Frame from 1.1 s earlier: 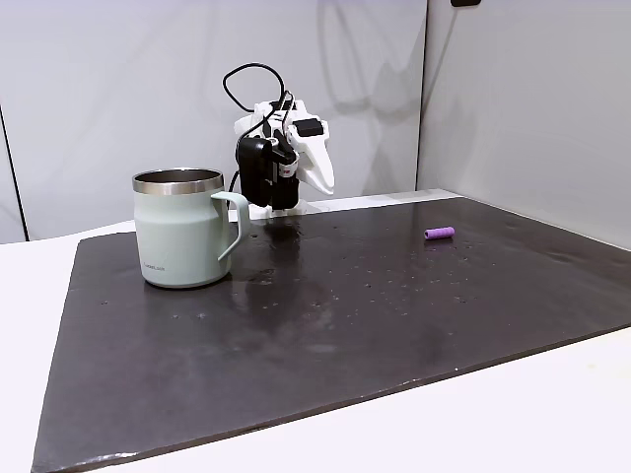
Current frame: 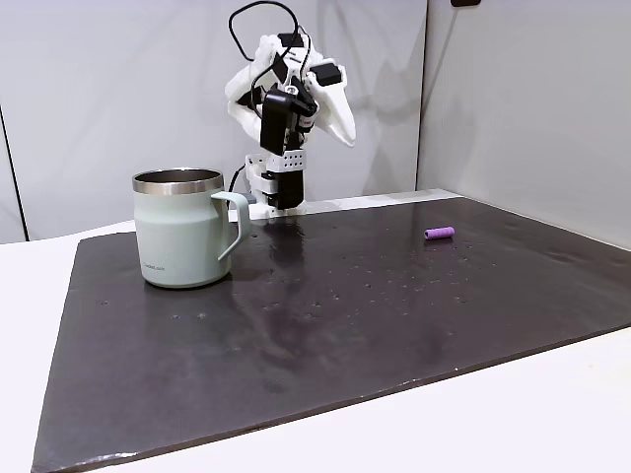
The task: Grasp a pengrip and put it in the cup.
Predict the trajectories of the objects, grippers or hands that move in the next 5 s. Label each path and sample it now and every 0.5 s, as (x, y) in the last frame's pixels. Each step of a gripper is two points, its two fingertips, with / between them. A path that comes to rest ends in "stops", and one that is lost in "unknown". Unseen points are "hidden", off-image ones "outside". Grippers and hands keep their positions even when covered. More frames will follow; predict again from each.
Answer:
purple pen grip: (439, 233) (439, 233) (439, 233) (439, 233) (439, 233) (443, 234) (448, 217) (448, 157) (407, 116) (324, 109) hidden
white robot gripper: (353, 140)/(351, 147) (398, 126)/(387, 136) (425, 169)/(412, 171) (440, 212)/(423, 206) (445, 232)/(429, 223) (446, 242)/(433, 233) (448, 223)/(439, 216) (447, 161)/(440, 157) (406, 119)/(400, 118) (321, 112)/(320, 112) (252, 115)/(258, 120)

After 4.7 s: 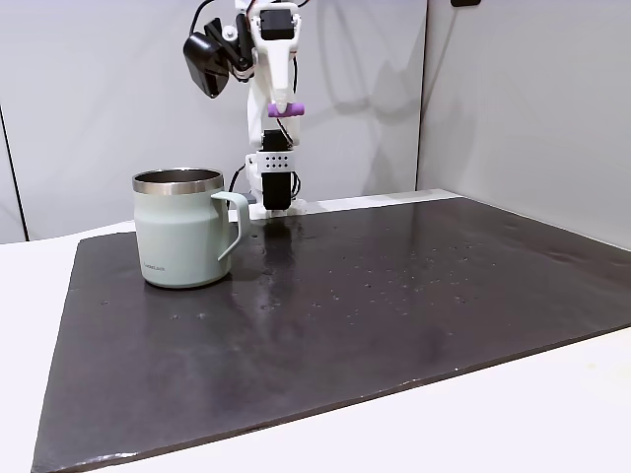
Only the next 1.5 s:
white robot gripper: (282, 112)/(283, 112) (233, 117)/(242, 126) (183, 121)/(201, 139) (144, 124)/(168, 150)

